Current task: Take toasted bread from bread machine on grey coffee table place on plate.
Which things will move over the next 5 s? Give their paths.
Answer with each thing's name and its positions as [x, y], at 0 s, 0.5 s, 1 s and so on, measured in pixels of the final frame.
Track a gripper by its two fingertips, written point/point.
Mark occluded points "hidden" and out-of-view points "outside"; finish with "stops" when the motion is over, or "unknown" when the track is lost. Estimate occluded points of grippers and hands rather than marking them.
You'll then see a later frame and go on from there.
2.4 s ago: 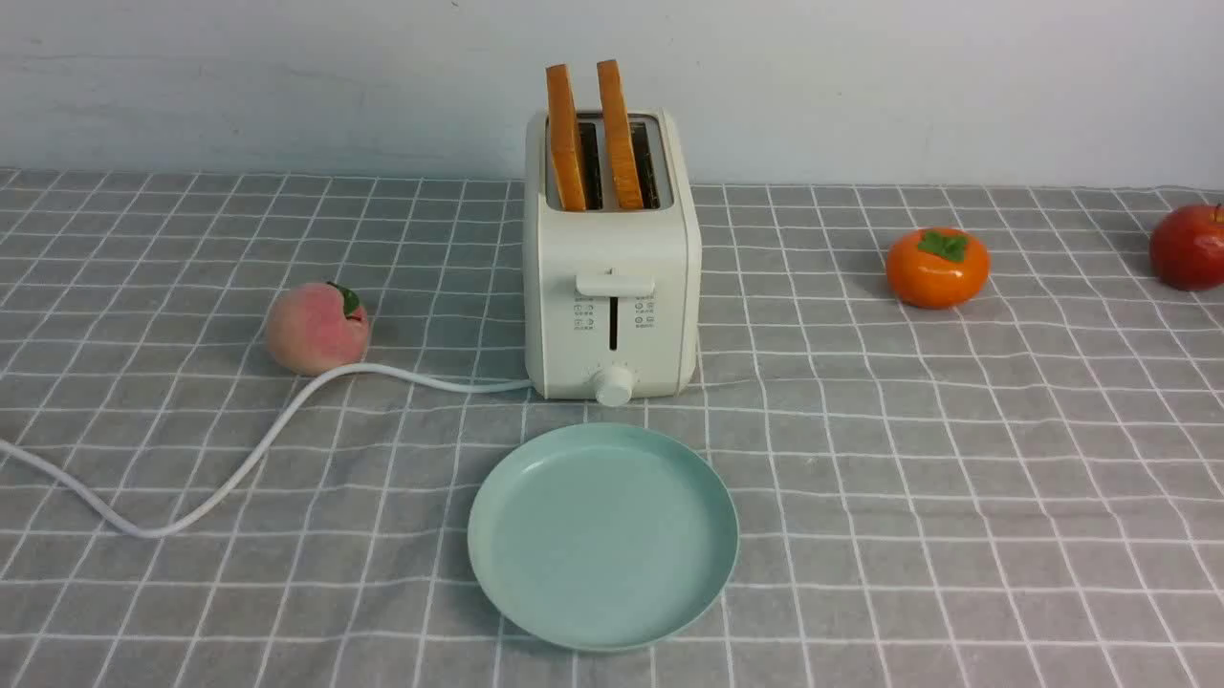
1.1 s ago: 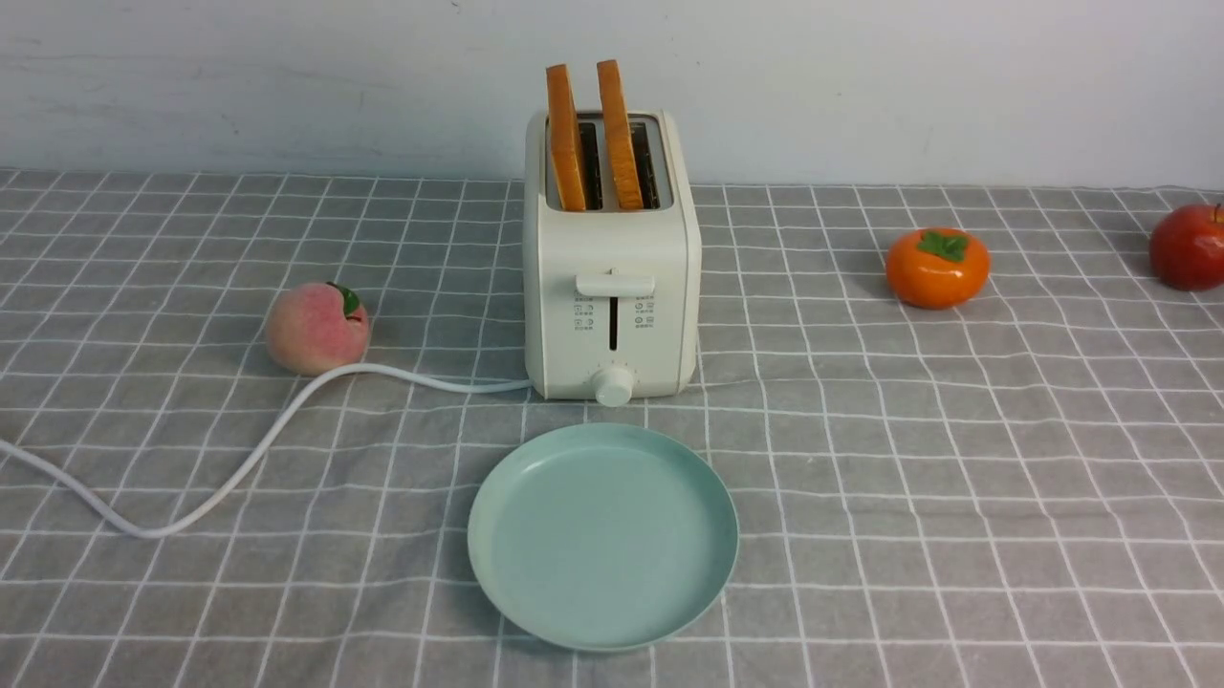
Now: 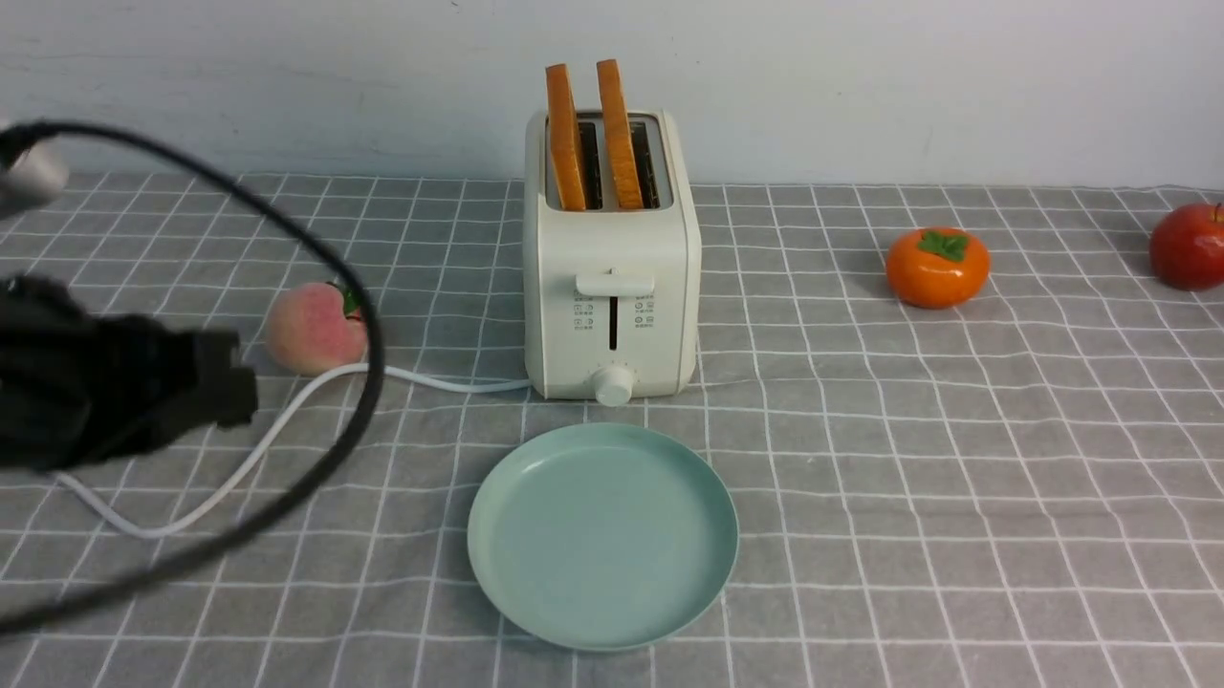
toast slice: [568, 164] [568, 164] [568, 164] [568, 164] [565, 159] [552, 133] [593, 329] [638, 479] [633, 503] [608, 522] [608, 522]
robot's left gripper: [244, 396]/[244, 396] [462, 117]/[463, 117] [517, 130]/[575, 117] [525, 149]/[583, 133] [548, 172]/[591, 161] [522, 15]/[534, 12] [567, 344]/[579, 342] [599, 452]/[608, 449] [508, 502]/[560, 501] [296, 407]/[296, 407] [123, 561]/[123, 561]
robot's right gripper: outside outside outside outside outside outside outside outside outside [1005, 255]/[1013, 256] [637, 133]/[708, 124]

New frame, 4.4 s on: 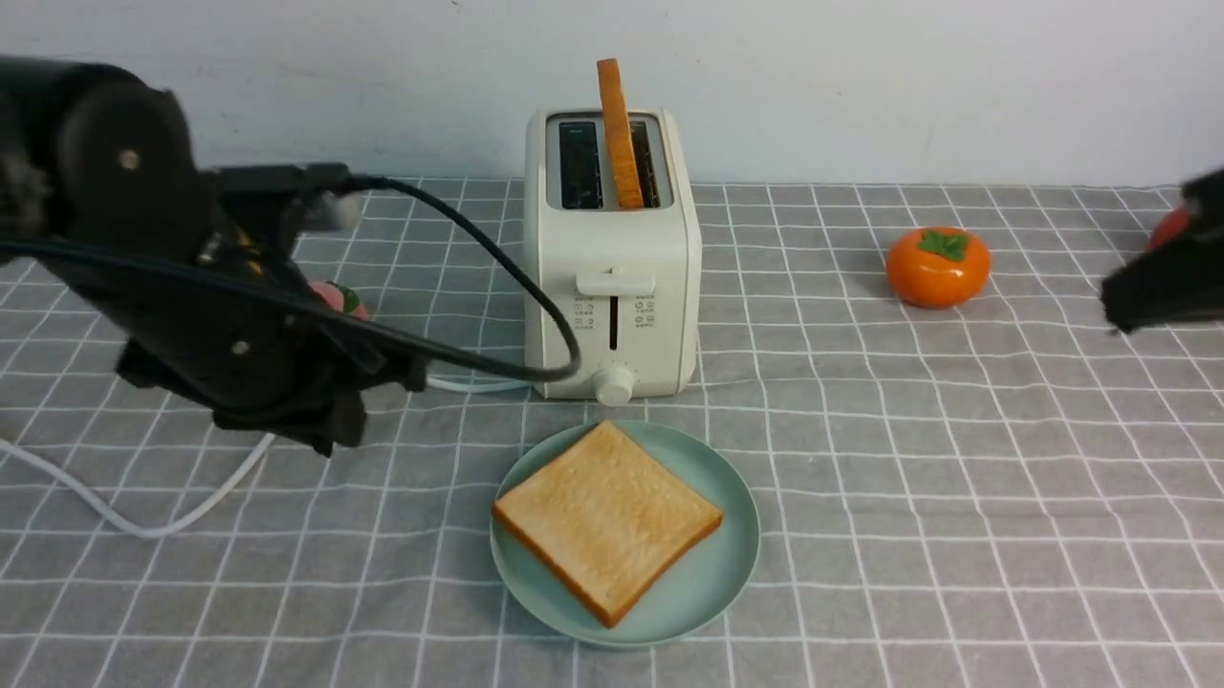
toast slice: [622, 161] [622, 161] [622, 161] [728, 179] [840, 233] [689, 386] [602, 478] [626, 487] [643, 493] stops
robot's left gripper: [341, 435]/[370, 436] [140, 528]/[140, 528] [132, 600]/[132, 600] [131, 594]/[131, 594] [138, 604]/[138, 604] [136, 610]/[136, 610] [132, 609]/[132, 609] [131, 613]/[131, 613] [135, 602]/[135, 602] [161, 509]/[161, 509] [166, 513]/[166, 513]
robot's right gripper: [1113, 306]/[1121, 307] [702, 140]/[753, 136] [578, 139]/[653, 120] outside [788, 247]/[802, 242] [647, 351]/[657, 353] [636, 397]/[658, 404] [755, 279]/[816, 283] outside outside outside

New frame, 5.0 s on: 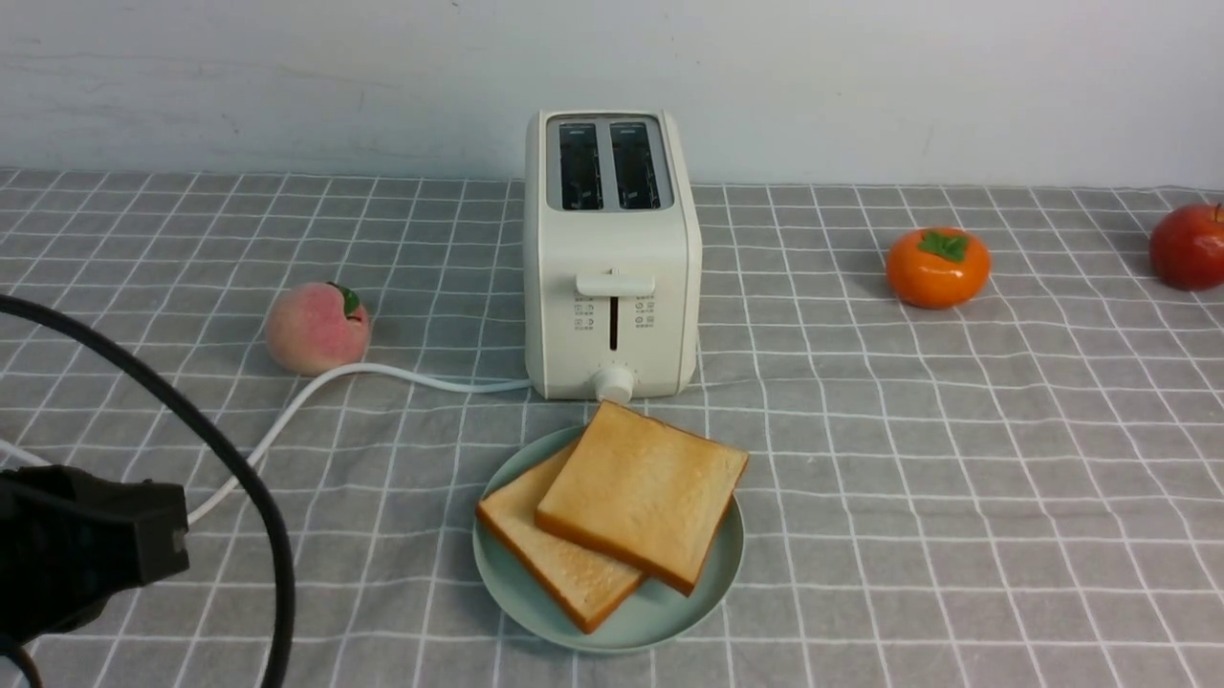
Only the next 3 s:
robot's left gripper: [166, 513]/[166, 513] outside outside stops

